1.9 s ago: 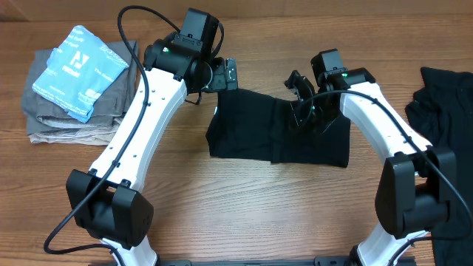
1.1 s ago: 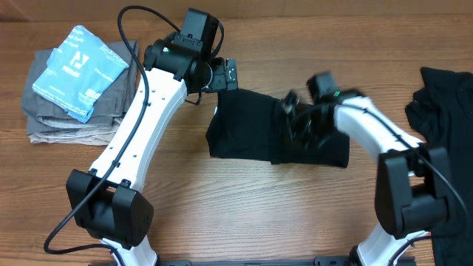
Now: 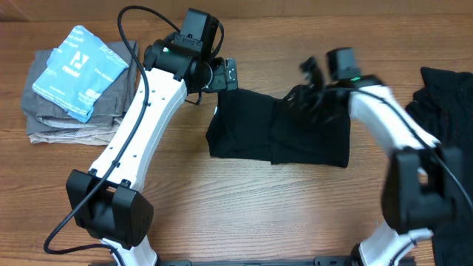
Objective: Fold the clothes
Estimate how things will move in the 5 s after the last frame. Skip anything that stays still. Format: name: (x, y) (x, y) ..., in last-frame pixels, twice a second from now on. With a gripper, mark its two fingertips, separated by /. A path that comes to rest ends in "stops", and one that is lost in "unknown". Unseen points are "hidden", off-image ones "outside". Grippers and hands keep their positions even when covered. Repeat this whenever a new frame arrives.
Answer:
black garment: (277, 128) (277, 128) (277, 128) (277, 128) (282, 127) (304, 124) (319, 117) (313, 114) (308, 116) stops
robot's right gripper: (283, 103)/(290, 104) (366, 118)/(383, 127) (341, 135)/(358, 140) (334, 136)/(350, 139) (338, 138)/(340, 139) (380, 121)/(380, 122) (382, 96)/(384, 97) (329, 93)/(331, 93) (291, 103)/(296, 103) (278, 91)/(291, 94) (301, 110)/(301, 110)

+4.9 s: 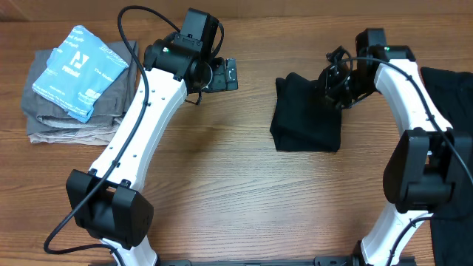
robot's right gripper: (304, 103)/(304, 103) (289, 134)/(289, 134) (285, 109)/(285, 109) (289, 90)/(289, 90) (279, 92)/(281, 93) (330, 59)/(332, 60) (332, 94)/(335, 96) (331, 92)/(336, 95) (331, 124)/(331, 124) (324, 110)/(324, 110) (299, 82)/(300, 82)

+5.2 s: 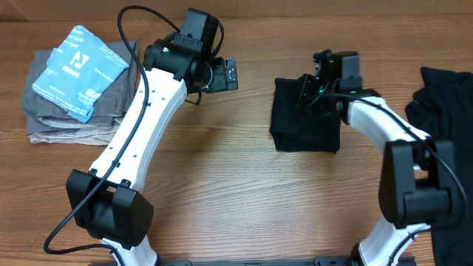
black garment: (306, 115) (306, 115) (306, 115) (306, 115) (306, 115) (306, 115) (306, 115) (303, 118) (297, 119) (252, 96) (197, 67)
robot's left gripper: (192, 85)/(229, 79) (192, 85)/(229, 79) (192, 85)/(229, 79) (192, 85)/(230, 79) (222, 80)/(259, 77) (267, 115)/(301, 120) (265, 113)/(298, 114) (274, 123)/(292, 123) (281, 123)/(282, 123) (249, 93)/(251, 93) (182, 54)/(184, 53)
robot's right gripper: (289, 86)/(292, 87) (284, 77)/(293, 79) (343, 53)/(362, 68) (394, 74)/(411, 100) stops

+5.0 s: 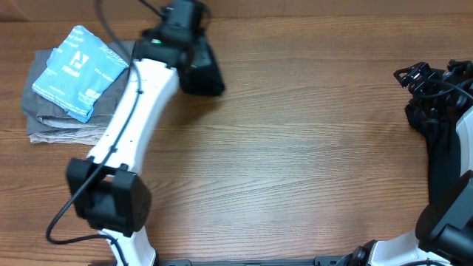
black garment: (197, 67) (146, 54) (103, 43) (69, 37) (71, 50) (70, 66) (70, 66) stops
robot's left gripper: (182, 54)/(184, 53) (69, 21)/(70, 19) (50, 21)/(52, 20) (48, 34)/(50, 33) (53, 57)/(61, 47) (52, 94)/(70, 68) (53, 68)/(54, 68) (76, 91)/(76, 91) (91, 77)/(91, 77) (56, 75)/(56, 75) (59, 92)/(59, 92)

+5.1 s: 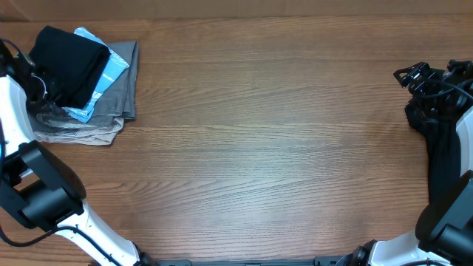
robot's left gripper: (62, 95)/(62, 95) (74, 74)/(74, 74) (145, 58)/(157, 52) (149, 67)/(183, 53) stops
robot's right gripper: (394, 74)/(411, 100) (394, 74)/(411, 100) (394, 74)/(411, 100) (394, 74)/(411, 100) (394, 74)/(411, 100) (419, 52)/(442, 75) (370, 98)/(410, 87) (384, 194)/(428, 176) (356, 161)/(395, 147) (348, 146)/(382, 139) (343, 146)/(374, 146)

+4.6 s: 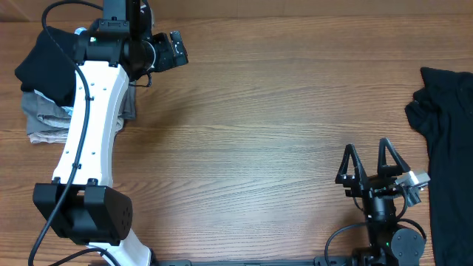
robot's left gripper: (148, 67)/(183, 54) (148, 67)/(183, 54) (148, 67)/(183, 54) (148, 67)/(183, 54) (148, 67)/(183, 54) (148, 67)/(183, 54) (125, 57)/(173, 50) (51, 153)/(112, 167) (78, 241)/(130, 247) (112, 178)/(155, 181) (119, 149)/(157, 147)
robot's right gripper: (348, 145)/(382, 140) (342, 147)/(373, 148) (339, 149)/(375, 150) stops

